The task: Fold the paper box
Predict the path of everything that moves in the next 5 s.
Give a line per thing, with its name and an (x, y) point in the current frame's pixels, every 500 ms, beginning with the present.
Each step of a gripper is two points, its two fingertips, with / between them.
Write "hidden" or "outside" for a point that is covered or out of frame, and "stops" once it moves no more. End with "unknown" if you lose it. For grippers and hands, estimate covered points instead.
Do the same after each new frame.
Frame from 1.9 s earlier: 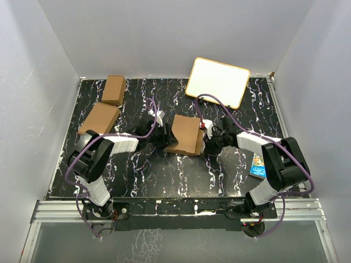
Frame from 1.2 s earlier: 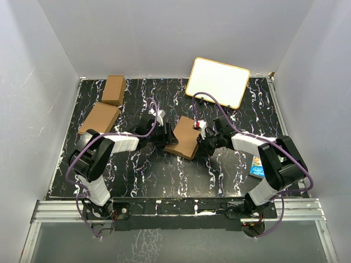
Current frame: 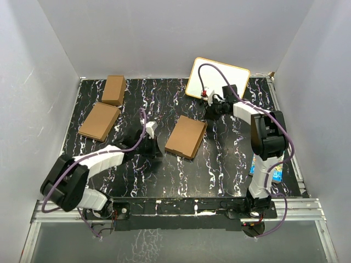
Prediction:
flat brown cardboard box: (186, 137) (187, 140) (187, 142) (187, 145) (186, 144) (186, 141) stops
robot's left gripper: (162, 155)/(163, 155) (162, 148)/(165, 148) (165, 131)/(170, 132) (156, 124)/(165, 127) (158, 136)/(162, 156) (171, 139)/(169, 158) (173, 138)/(171, 153) (173, 142)/(172, 153) stops
robot's right gripper: (204, 118)/(204, 117) (205, 132)/(205, 131) (203, 160)/(203, 159) (208, 155)/(208, 153) (210, 152)/(210, 150) (207, 147)/(207, 145) (206, 146)/(206, 144) (206, 158)/(205, 152) (202, 164)/(200, 158) (198, 167)/(197, 163) (197, 167)/(195, 163)

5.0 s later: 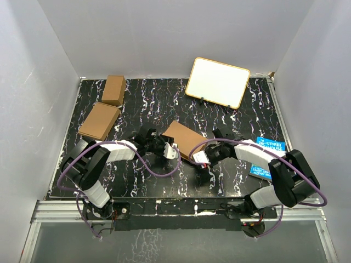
robot's right gripper: (197, 166)/(195, 163) (195, 165)/(193, 162) (193, 164)/(192, 163) (190, 168)/(190, 167) (189, 165)/(189, 164) (189, 165)/(189, 164) (189, 165)/(188, 164) (188, 165)/(188, 164) (190, 163)/(189, 162) (191, 158)/(189, 154) (198, 160)/(196, 155)

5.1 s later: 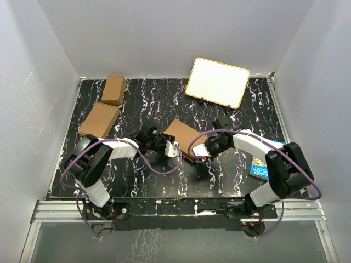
robot's right gripper: (198, 160)/(196, 156) (196, 163)/(194, 161) (194, 162)/(194, 161) (191, 164)/(191, 163) (190, 163)/(189, 162) (191, 161)/(191, 160) (194, 160)/(193, 159) (195, 158)/(194, 157) (200, 153)/(198, 149) (205, 161)/(202, 146) (200, 164)/(201, 145)

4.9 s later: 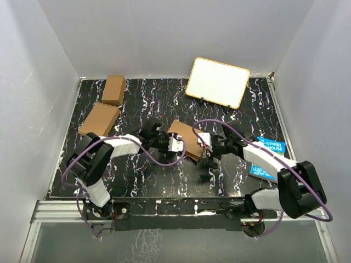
robot's left gripper: (177, 143)/(176, 150) (176, 144)/(175, 157) (179, 133)/(182, 153) (192, 149)/(190, 169) (197, 151)/(196, 167) (198, 151)/(197, 164) (199, 153)/(199, 162) (201, 155)/(201, 160) (180, 132)/(191, 147) (166, 154)/(167, 153) (164, 154)/(165, 154)
robot's right gripper: (201, 165)/(201, 146) (205, 153)/(210, 136) (205, 139)/(212, 135) (206, 136)/(210, 135) (206, 136)/(209, 136) (206, 136)/(208, 136) (206, 136)/(208, 136) (206, 136)/(208, 135) (206, 136)/(210, 134) (196, 121)/(196, 120) (187, 129)/(187, 129)

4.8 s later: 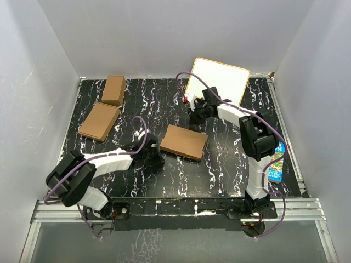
flat brown cardboard box: (184, 142) (181, 143) (179, 143) (177, 143) (176, 143) (178, 143) stops
robot's left gripper: (163, 160)/(164, 160) (164, 143)/(165, 143) (149, 143)/(149, 143) (155, 129)/(156, 129) (145, 136)/(146, 135) (163, 149)/(164, 149) (156, 145)/(163, 143) (151, 145)/(167, 142) (156, 145)/(169, 142) (156, 148)/(167, 143) (157, 149)/(168, 143)
robot's right gripper: (189, 124)/(190, 123) (189, 132)/(190, 131) (192, 126)/(193, 125) (184, 130)/(184, 129) (191, 126)/(192, 125) (189, 137)/(189, 136) (196, 130)/(199, 126) (200, 133)/(205, 128) (198, 139)/(201, 136) (197, 139)/(201, 137) (196, 141)/(200, 140)

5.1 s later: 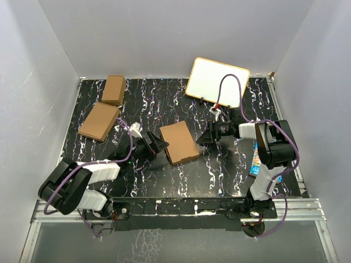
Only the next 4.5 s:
flat brown cardboard box: (179, 143) (179, 143) (179, 142) (180, 141) (171, 137) (150, 134) (156, 137) (162, 139) stops
robot's left gripper: (157, 149)/(168, 143) (158, 152)/(169, 145) (162, 149)/(172, 141) (169, 146)/(176, 140) (163, 136)/(167, 134) (145, 124)/(151, 124) (155, 133)/(172, 141) (159, 128)/(176, 130) (137, 123)/(150, 117) (129, 85)/(144, 82)
robot's right gripper: (196, 141)/(200, 140) (191, 143)/(195, 143) (193, 142)/(194, 142) (194, 142)/(195, 142) (199, 137)/(202, 138) (205, 128)/(209, 128) (208, 128)/(211, 128) (208, 129)/(212, 127) (219, 122)/(229, 112) (234, 75)/(254, 65)

